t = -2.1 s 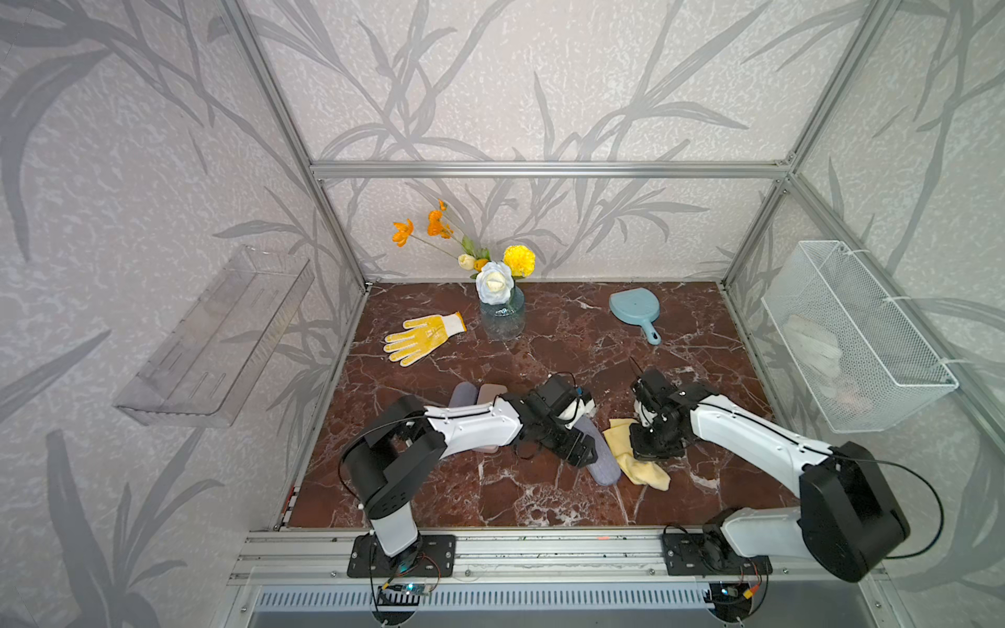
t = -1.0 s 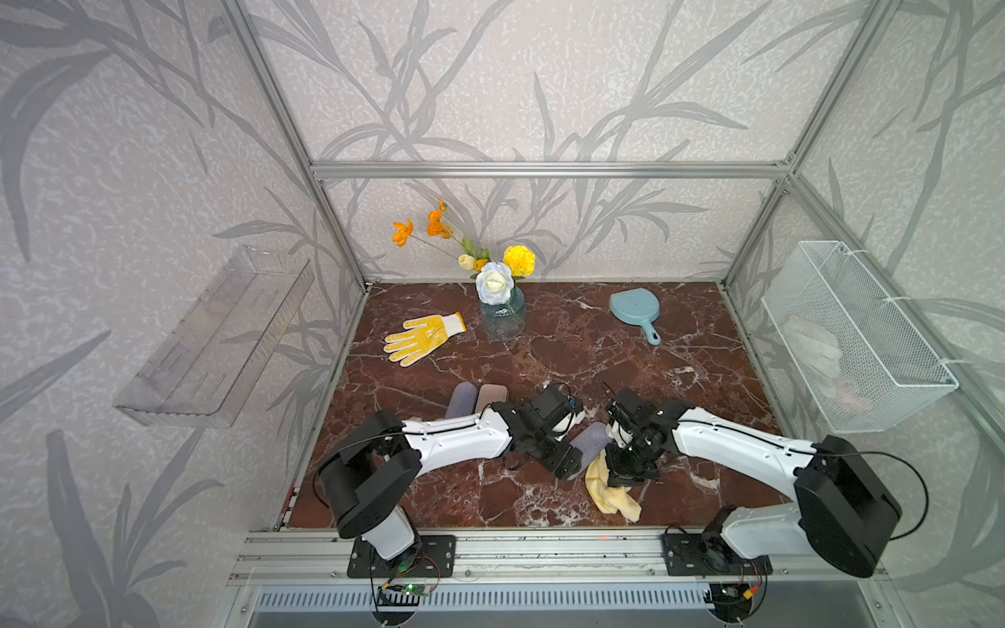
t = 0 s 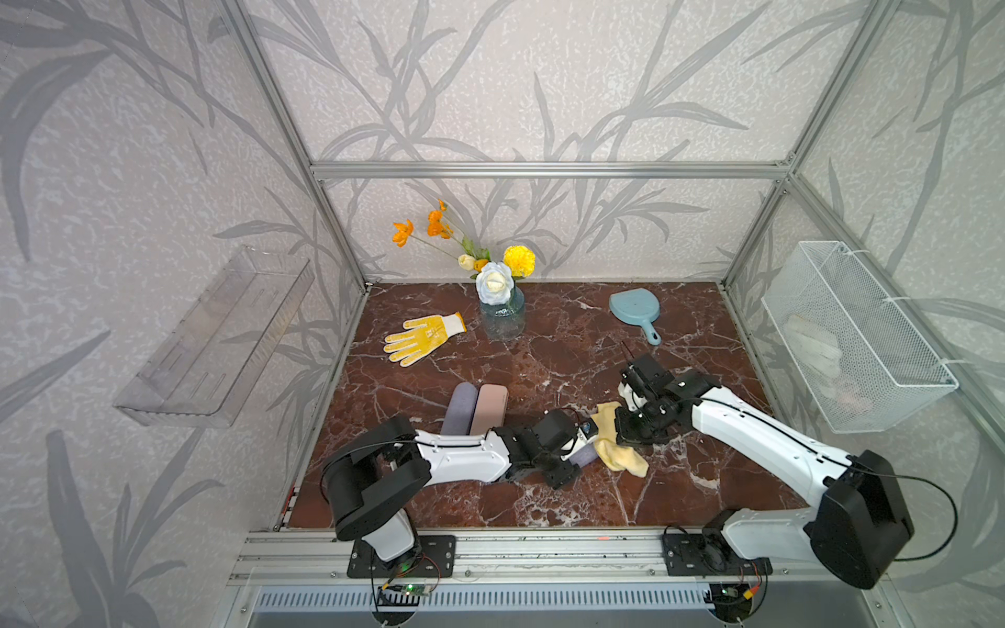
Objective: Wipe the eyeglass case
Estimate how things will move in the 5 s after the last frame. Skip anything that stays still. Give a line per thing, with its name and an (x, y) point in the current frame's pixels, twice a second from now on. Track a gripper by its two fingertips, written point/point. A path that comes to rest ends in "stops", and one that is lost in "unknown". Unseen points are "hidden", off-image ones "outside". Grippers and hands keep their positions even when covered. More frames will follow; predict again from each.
yellow cloth: (616, 440) (626, 432) (630, 425) (612, 420) (571, 432) (571, 434) (583, 428) (612, 413) (584, 426) (610, 408) (603, 422)
robot's right gripper: (618, 442)/(620, 442) (594, 447)/(596, 447) (615, 429)/(618, 429) (624, 440)/(626, 439) (575, 441)/(577, 441) (628, 415)/(630, 415) (583, 432)/(585, 432) (606, 409)/(608, 408) (591, 438)/(593, 438) (594, 414)/(596, 413) (607, 429)/(609, 429)

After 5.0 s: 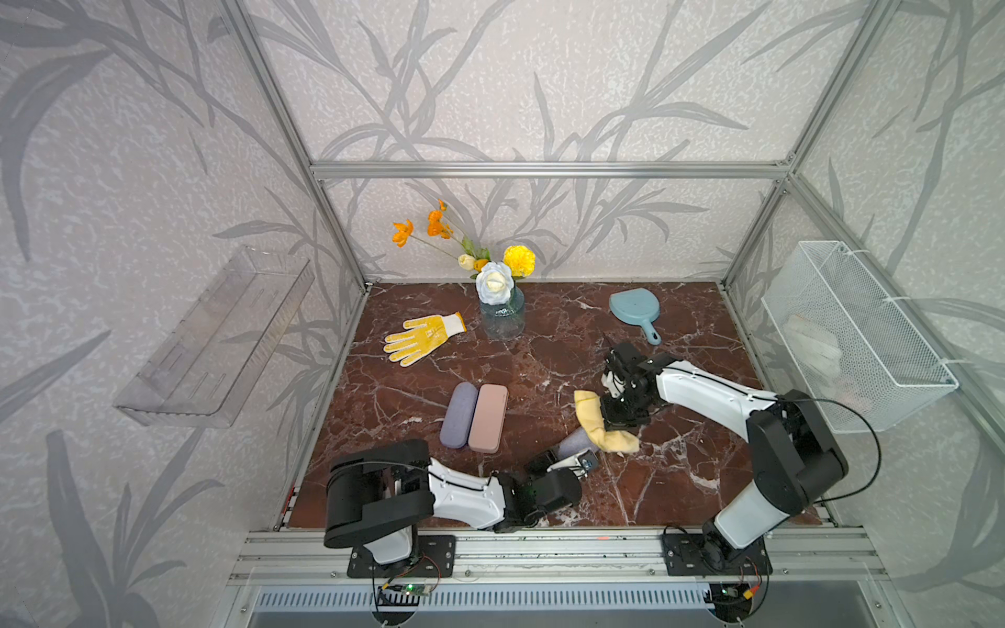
lavender eyeglass case: (573, 446) (583, 451) (584, 449) (583, 448) (583, 450) (582, 447) (582, 442) (592, 455) (589, 451) (576, 433) (574, 432)
yellow cloth: (603, 422) (591, 397) (587, 407) (615, 404) (571, 431) (627, 405) (594, 404) (594, 415) (613, 419) (623, 410) (596, 408)
robot's right gripper: (607, 429)/(609, 429) (595, 398)/(597, 397) (571, 438)/(573, 438) (611, 398)/(613, 398) (578, 436)/(579, 436) (629, 401)/(631, 401) (597, 408)/(599, 407) (603, 428)/(605, 427) (628, 440)/(630, 439) (620, 396)/(622, 396) (595, 408)/(597, 407)

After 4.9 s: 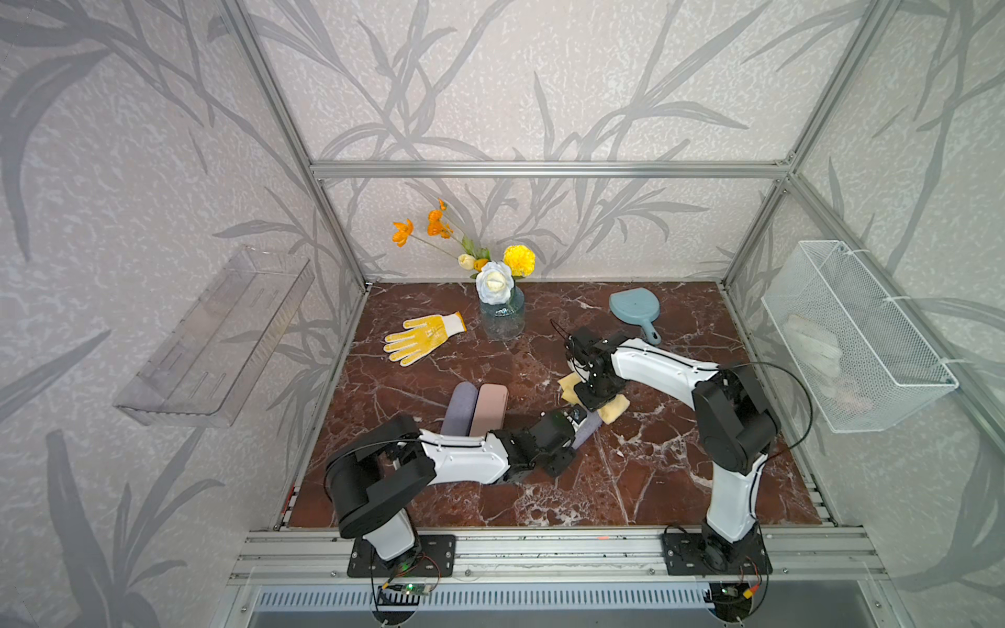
yellow cloth: (592, 397) (606, 440) (612, 424) (608, 424) (597, 432) (622, 389) (608, 397) (593, 405) (618, 412) (614, 430) (591, 437)
robot's right gripper: (594, 405)/(595, 404) (600, 454)/(601, 453) (624, 416)/(626, 416) (592, 431)/(595, 430) (583, 434)/(585, 434) (622, 387)/(624, 387) (592, 432)/(594, 433) (611, 399)/(614, 399) (612, 421)/(614, 421) (622, 427)/(624, 428) (580, 435)/(581, 437)

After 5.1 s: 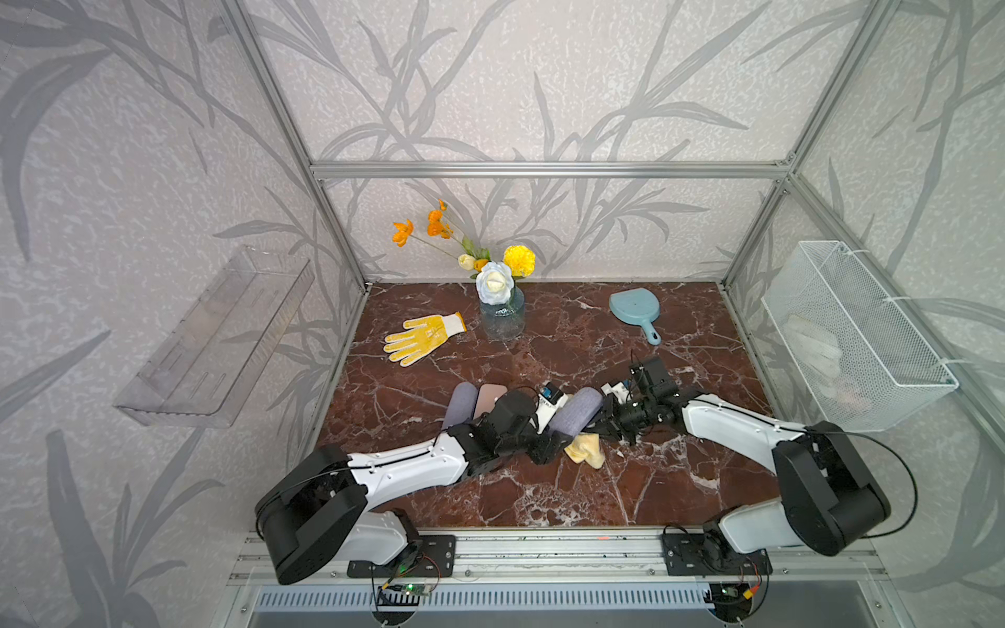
lavender eyeglass case: (573, 416) (580, 426) (583, 441) (584, 439) (583, 438) (583, 438) (585, 435) (584, 427) stops
yellow cloth: (586, 438) (612, 425) (626, 422) (628, 421) (628, 421) (631, 422) (635, 426) (623, 423) (614, 404) (605, 386) (609, 394)
robot's left gripper: (554, 424)/(570, 440) (565, 436)/(580, 446) (562, 444)/(580, 455) (555, 443)/(576, 463) (557, 436)/(577, 458) (561, 433)/(578, 454) (568, 434)/(586, 445) (571, 435)/(586, 437) stops
robot's right gripper: (582, 430)/(583, 431) (617, 412)/(619, 413) (627, 421)/(628, 422) (628, 419)/(630, 420) (627, 418)/(628, 419) (627, 419)/(629, 420) (643, 424)/(645, 425) (610, 418)/(612, 419) (573, 448)/(575, 448) (571, 398)/(572, 399) (617, 407)/(619, 408)

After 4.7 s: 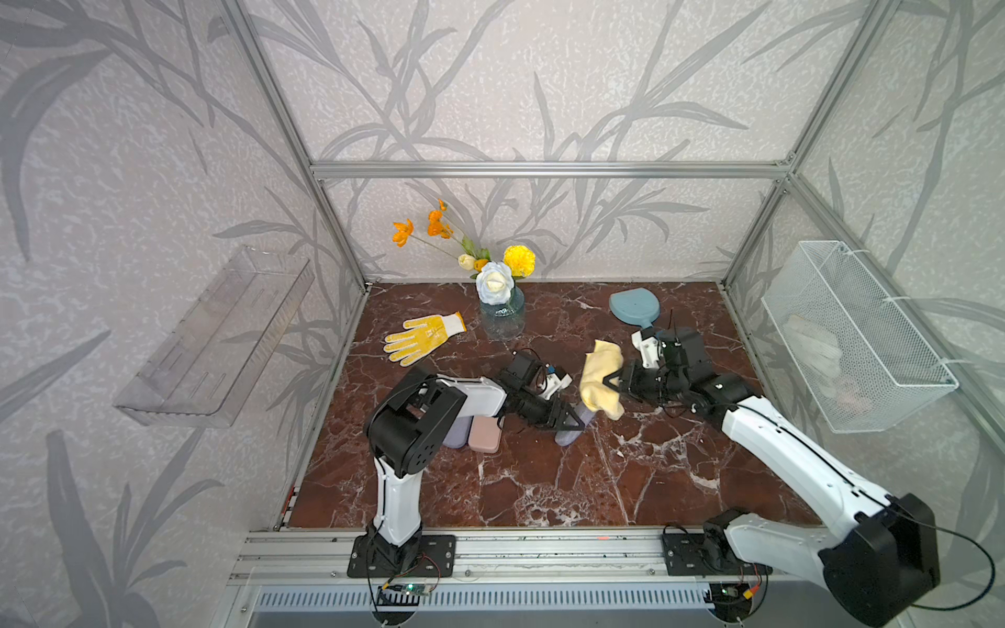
yellow cloth: (601, 378) (614, 405) (602, 395) (600, 396) (598, 422) (587, 439) (599, 421) (611, 403) (618, 397) (599, 407) (537, 416)
robot's left gripper: (568, 431)/(581, 430) (569, 439)/(583, 438) (570, 438)/(583, 436) (571, 437)/(584, 435) (570, 437)/(583, 435) (569, 432)/(583, 430) (567, 434)/(584, 441) (563, 429)/(580, 439) (560, 433)/(577, 449) (548, 435)/(564, 453) (550, 437)/(564, 457)
robot's right gripper: (604, 382)/(605, 382) (605, 406)/(607, 407) (579, 445)/(581, 446) (617, 397)/(619, 398) (593, 427)/(594, 427) (558, 438)/(559, 438) (605, 415)/(607, 415) (594, 416)/(596, 416) (598, 403)/(600, 403) (612, 390)/(614, 390) (538, 430)/(540, 429)

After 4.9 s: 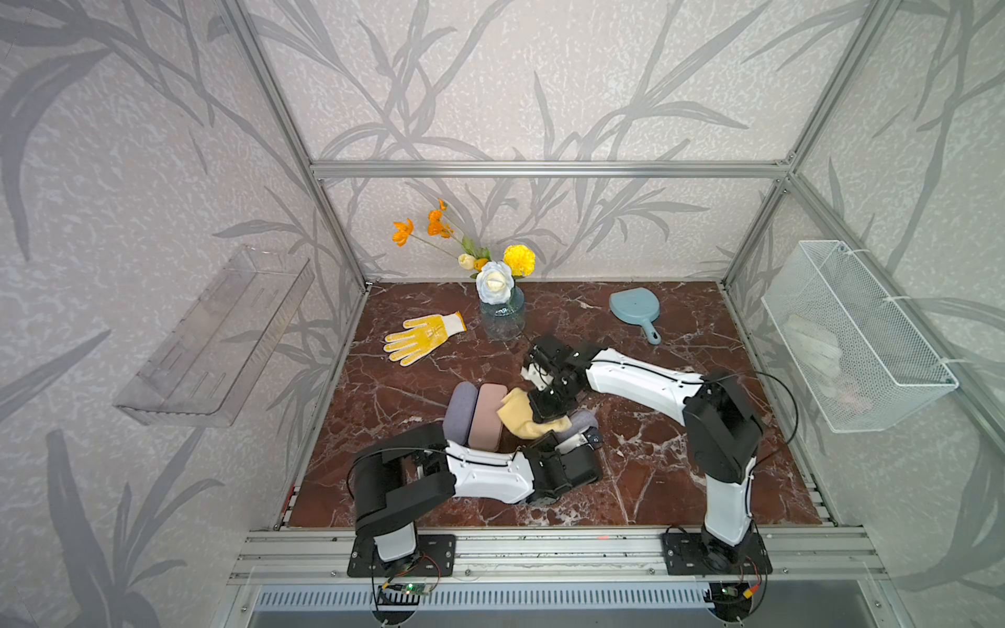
yellow cloth: (531, 414) (562, 420) (594, 426) (603, 430) (613, 419) (619, 423) stops
robot's left gripper: (549, 436)/(563, 455) (555, 440)/(569, 460) (547, 435)/(562, 454) (537, 424)/(556, 437) (530, 435)/(560, 447) (539, 428)/(574, 440) (562, 413)/(593, 425) (510, 379)/(550, 393) (383, 374)/(425, 368) (399, 372)/(437, 368) (391, 371)/(429, 364)
robot's right gripper: (536, 420)/(538, 419) (590, 409)/(592, 409) (599, 423)/(600, 422) (597, 440)/(599, 440) (610, 424)/(612, 425) (619, 430)/(640, 429) (617, 422)/(642, 421) (628, 396)/(666, 392) (664, 379)/(704, 381) (650, 370)/(688, 369) (648, 368)/(686, 366)

